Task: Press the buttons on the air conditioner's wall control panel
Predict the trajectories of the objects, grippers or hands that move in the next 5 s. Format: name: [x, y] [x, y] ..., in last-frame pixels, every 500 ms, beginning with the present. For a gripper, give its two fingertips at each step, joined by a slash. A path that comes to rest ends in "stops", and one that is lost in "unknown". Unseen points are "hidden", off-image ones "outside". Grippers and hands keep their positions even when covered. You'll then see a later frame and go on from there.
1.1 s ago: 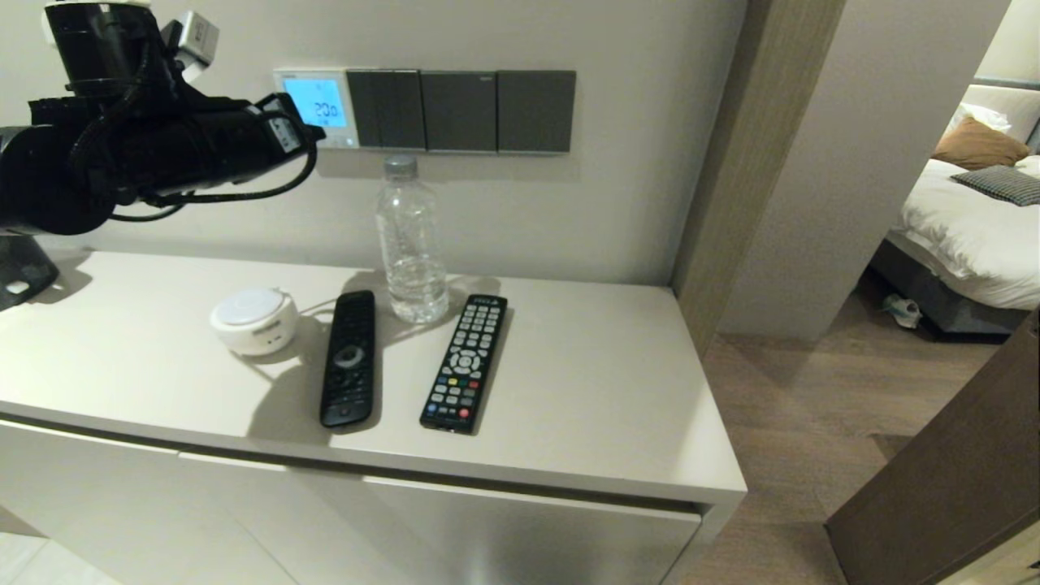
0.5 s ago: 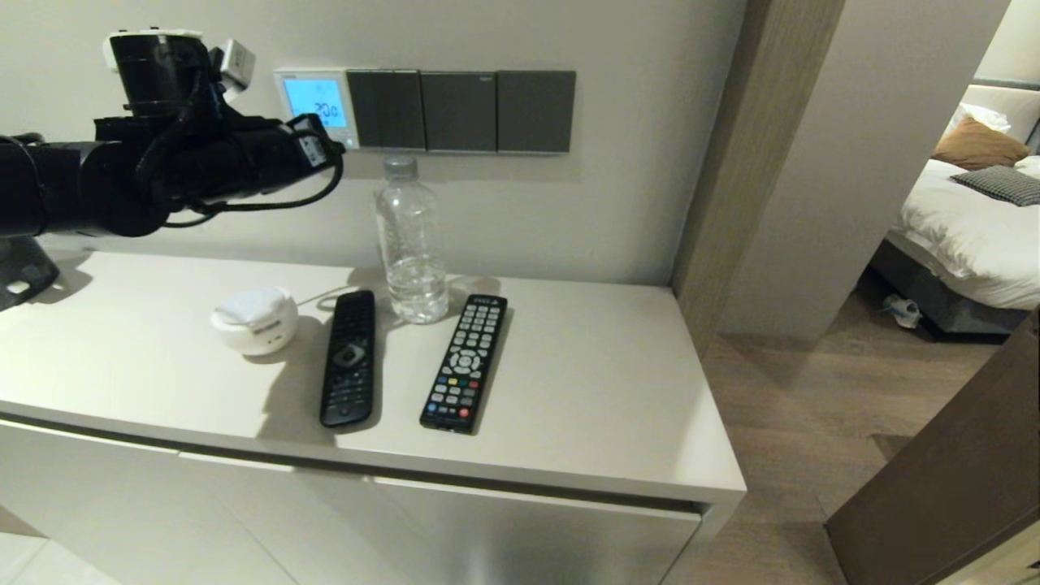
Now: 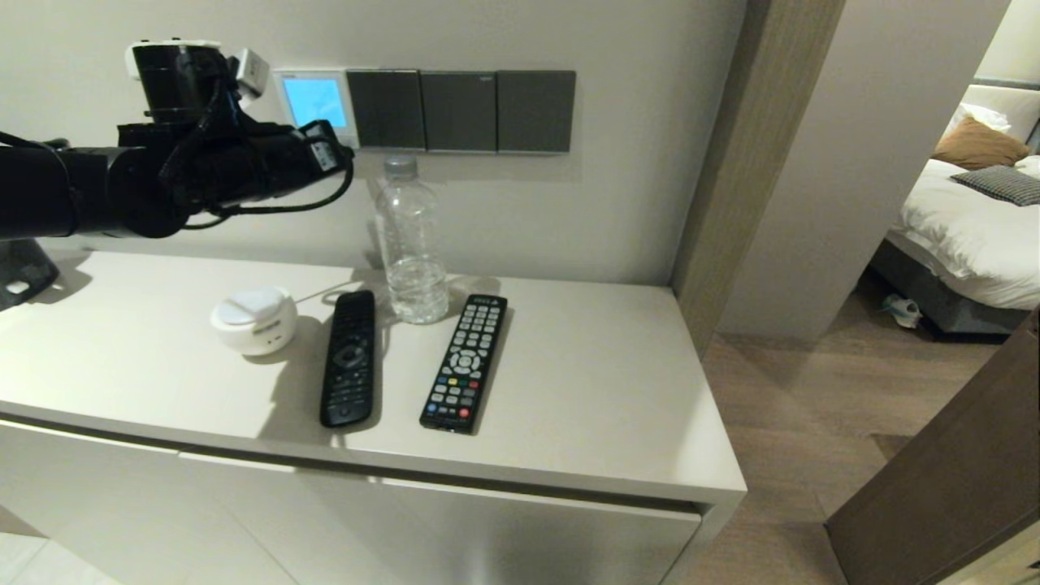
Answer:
robot's left gripper: [347, 150]/[348, 150] [349, 151]/[351, 151] [348, 149]/[349, 148] [346, 139]/[347, 139] [344, 135]/[345, 135] [316, 103]/[317, 102] [262, 61]/[263, 60] [56, 58]/[57, 57] outside [72, 472]/[74, 472] [115, 551]/[116, 551]

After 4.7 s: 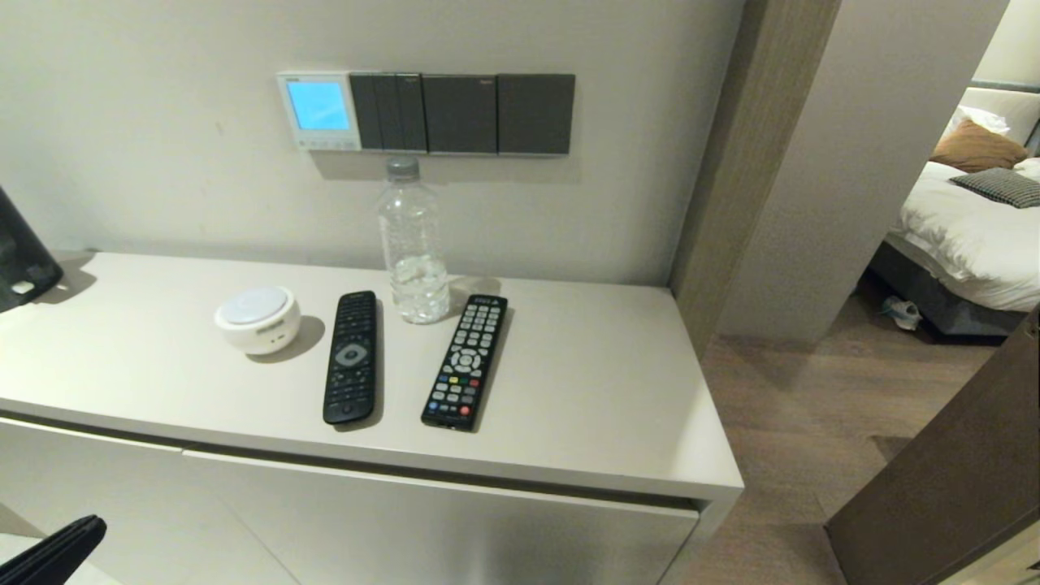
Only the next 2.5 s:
robot's left gripper: [97, 510]/[99, 510] [113, 566]/[115, 567] outside outside outside outside

